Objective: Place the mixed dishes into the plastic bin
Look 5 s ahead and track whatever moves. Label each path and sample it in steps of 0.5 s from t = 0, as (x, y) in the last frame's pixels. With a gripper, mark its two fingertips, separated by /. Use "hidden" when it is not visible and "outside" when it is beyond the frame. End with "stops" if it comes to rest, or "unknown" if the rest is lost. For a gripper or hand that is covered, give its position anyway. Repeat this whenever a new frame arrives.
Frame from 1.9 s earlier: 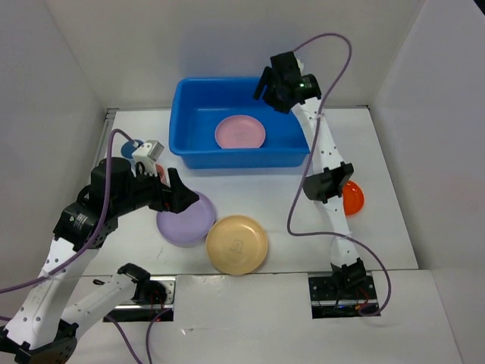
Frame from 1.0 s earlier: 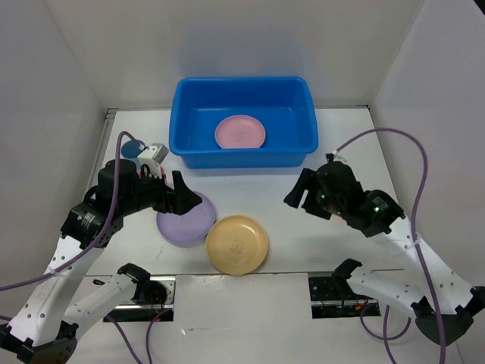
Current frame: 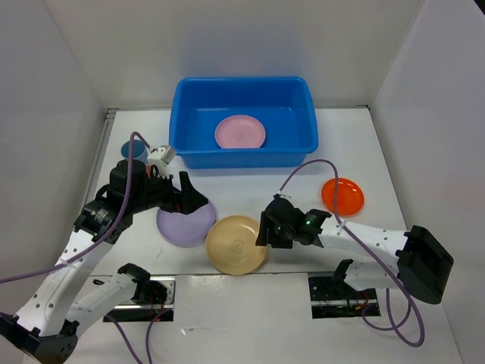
tan plate: (237, 244) (237, 243) (236, 243) (240, 195) (244, 138) (245, 117) (246, 126) (244, 132) stops
robot's left gripper: (187, 195)/(207, 200) (188, 199)/(207, 203) (187, 198)/(206, 203) (187, 198)/(206, 203) (173, 189)/(193, 196) (171, 188)/(191, 194) (171, 189)/(191, 194) (170, 190)/(191, 195) stops
robot's right gripper: (257, 243)/(272, 245) (262, 245)/(268, 246) (264, 244)/(264, 244) (275, 227)/(275, 227) (290, 129)/(290, 129) (269, 126)/(269, 126) (271, 135)/(271, 135) (265, 128)/(278, 134) (261, 121)/(279, 128) (229, 208)/(244, 212) (208, 226)/(222, 230)

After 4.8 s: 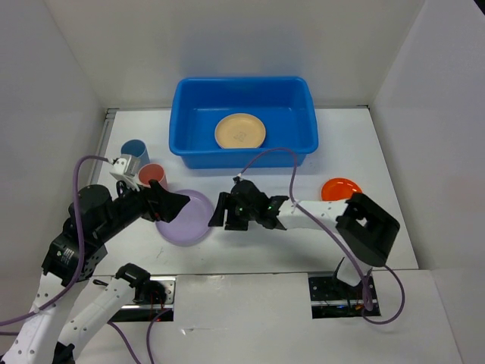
purple plate: (185, 217) (185, 217) (186, 217) (197, 206) (246, 143) (246, 120) (244, 118) (244, 122) (241, 127) stops
robot's left gripper: (168, 191)/(189, 196) (169, 192)/(189, 197) (169, 194)/(190, 198) (169, 194)/(189, 199) (167, 195)/(188, 200) (166, 195)/(186, 200) (170, 197)/(190, 203) (179, 203)/(198, 208) (201, 203)/(217, 206) (260, 202)/(260, 202) (292, 211)/(298, 211)
robot's right gripper: (209, 224)/(224, 227) (205, 223)/(217, 227) (206, 223)/(209, 225) (219, 227)/(219, 227) (270, 161)/(270, 161) (268, 129)/(268, 129) (264, 126)/(264, 126) (262, 125)/(265, 127) (247, 93)/(264, 101) (276, 59)/(299, 70) (343, 128)/(360, 136)

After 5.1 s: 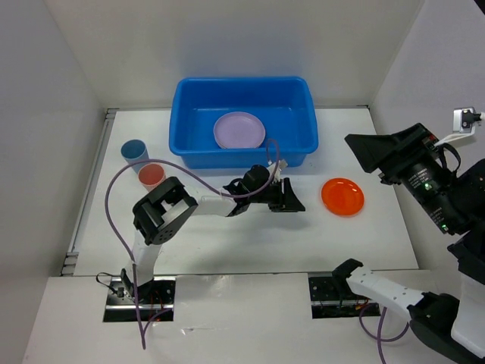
small orange plate: (343, 196) (343, 196) (343, 196) (344, 197) (334, 181) (300, 128) (256, 111) (245, 130) stops
robot's left gripper: (297, 210)/(304, 209) (309, 210)/(319, 206) (319, 203)/(326, 200) (328, 199)/(328, 199) (317, 204)/(317, 204) (300, 138)/(300, 138) (240, 113)/(240, 113) (229, 133)/(230, 133) (216, 112)/(225, 106) (122, 109)/(136, 103) (114, 150)/(129, 141)
robot's right gripper: (345, 132)/(361, 140) (322, 139)/(337, 146) (328, 144)/(340, 149) (332, 146)/(343, 150) (362, 132)/(370, 137) (380, 137)/(385, 143) (351, 135)/(360, 142) (346, 134)/(356, 141) (300, 130)/(317, 138) (242, 147)/(260, 152) (172, 164)/(186, 164)

